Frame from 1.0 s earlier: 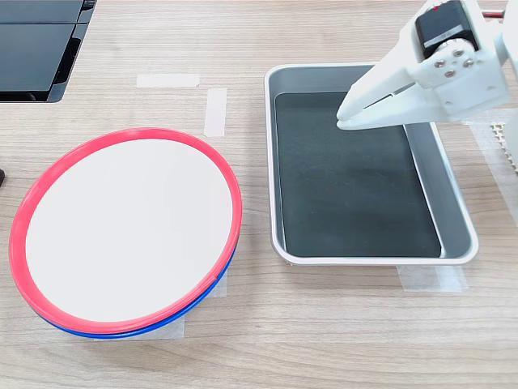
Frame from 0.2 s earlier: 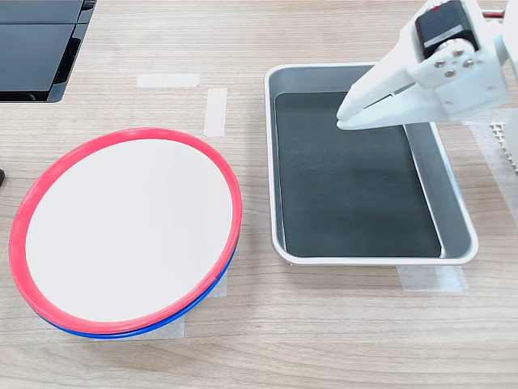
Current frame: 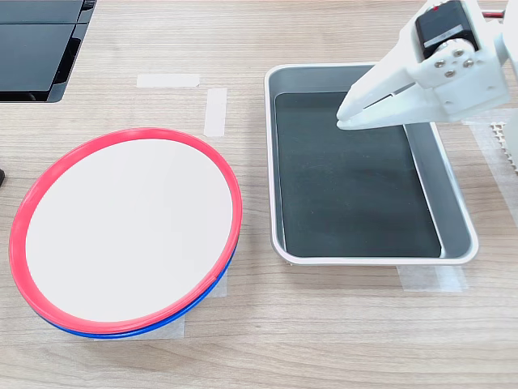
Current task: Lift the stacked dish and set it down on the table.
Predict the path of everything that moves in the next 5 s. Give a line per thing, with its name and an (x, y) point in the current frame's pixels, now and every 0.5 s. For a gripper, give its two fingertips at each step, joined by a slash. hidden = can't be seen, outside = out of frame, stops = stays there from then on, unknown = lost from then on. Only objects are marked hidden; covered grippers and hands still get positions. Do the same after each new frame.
red-rimmed white bowl: (126, 231) (126, 231) (126, 231) (126, 231) (126, 231) (122, 230) (104, 230) (89, 195) (95, 92) (134, 37) (147, 68)
blue-rimmed white bowl: (125, 239) (125, 239) (125, 239) (125, 239) (125, 239) (125, 240) (118, 242) stops
gripper: (343, 81)/(343, 81) (345, 94)/(345, 94) (303, 102)/(310, 106) (219, 162)/(242, 163) (229, 181)/(255, 178) (211, 190)/(236, 187) (188, 207)/(210, 204) (183, 198)/(184, 198) (174, 43)/(174, 43) (203, 55)/(203, 56) (214, 82)/(215, 82)

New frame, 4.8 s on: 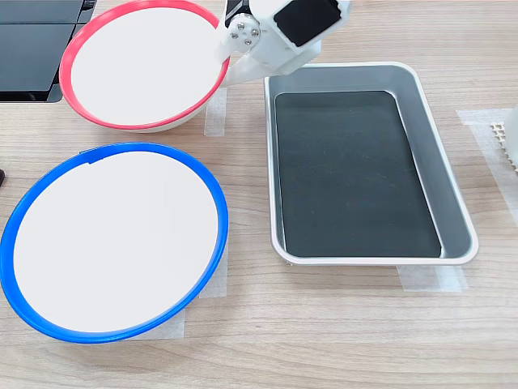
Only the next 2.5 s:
red-rimmed white bowl: (145, 65) (151, 72) (158, 79) (163, 85) stops
gripper: (207, 72)/(207, 72) (220, 92)/(222, 93) (231, 74)/(252, 83) (291, 30)/(293, 32) (341, 86)/(341, 86) (344, 89)/(344, 89)

